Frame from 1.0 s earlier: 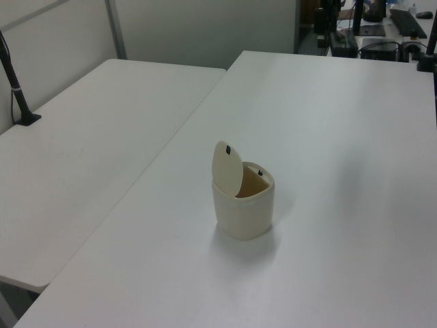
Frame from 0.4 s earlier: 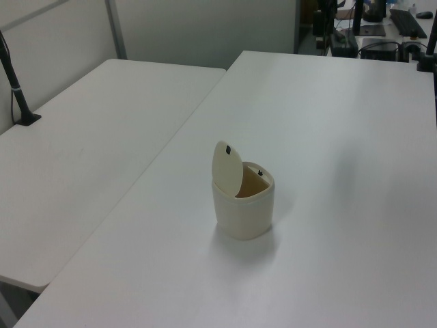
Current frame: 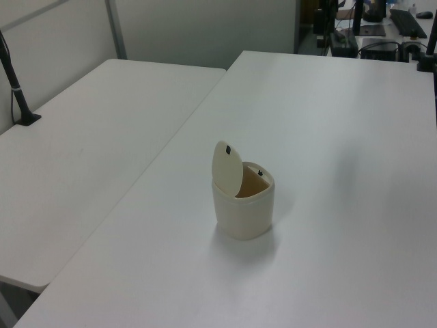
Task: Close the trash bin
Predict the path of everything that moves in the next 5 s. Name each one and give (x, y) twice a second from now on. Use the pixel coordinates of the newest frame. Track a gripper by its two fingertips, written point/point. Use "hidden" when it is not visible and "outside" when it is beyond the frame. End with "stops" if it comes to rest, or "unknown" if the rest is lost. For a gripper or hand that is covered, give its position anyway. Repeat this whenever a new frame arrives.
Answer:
cream trash bin lid: (227, 169) (227, 169) (227, 169) (227, 169) (227, 169) (227, 169) (227, 169) (227, 169) (229, 169) (239, 172) (243, 177)
gripper: (330, 33)/(322, 47) (327, 37)/(319, 51) (325, 41)/(321, 53) (312, 66)/(314, 68) (285, 79)/(285, 79) (250, 98)/(250, 99) (227, 143)/(227, 143) (216, 156)/(216, 157) (224, 157)/(224, 157) (247, 156)/(247, 156) (257, 173)/(257, 173)

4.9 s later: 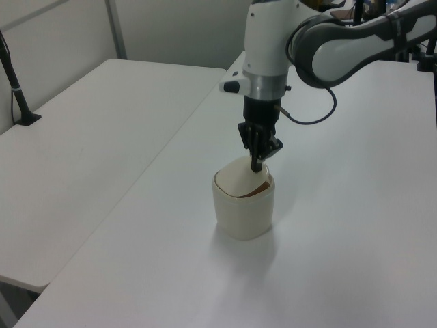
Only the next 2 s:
gripper: (256, 170)/(256, 170) (261, 180)/(262, 180) (262, 180)/(262, 181) (270, 160)/(270, 160) (290, 93)/(299, 103)

